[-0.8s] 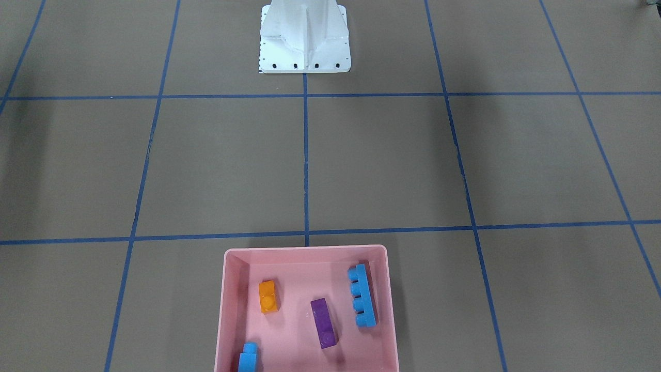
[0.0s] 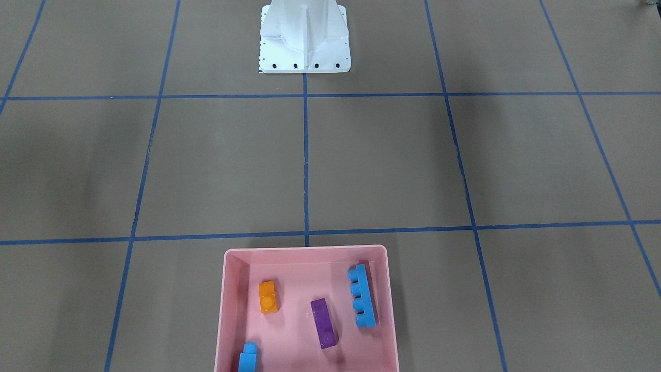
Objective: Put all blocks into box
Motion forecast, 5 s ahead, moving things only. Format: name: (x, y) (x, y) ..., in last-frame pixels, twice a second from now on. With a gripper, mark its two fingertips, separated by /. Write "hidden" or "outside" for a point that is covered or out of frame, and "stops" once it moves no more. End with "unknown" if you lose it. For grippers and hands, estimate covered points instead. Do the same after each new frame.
green block: hidden (91, 258) (183, 276) (257, 286) (295, 283) (324, 280) stops
robot's right gripper: outside (81, 267)/(59, 266) (204, 284)/(185, 281) (274, 297)/(257, 293) (317, 278)/(300, 275) (339, 273)/(299, 267) (315, 285)/(268, 278) (200, 280)/(150, 279) (66, 261)/(13, 268) outside outside

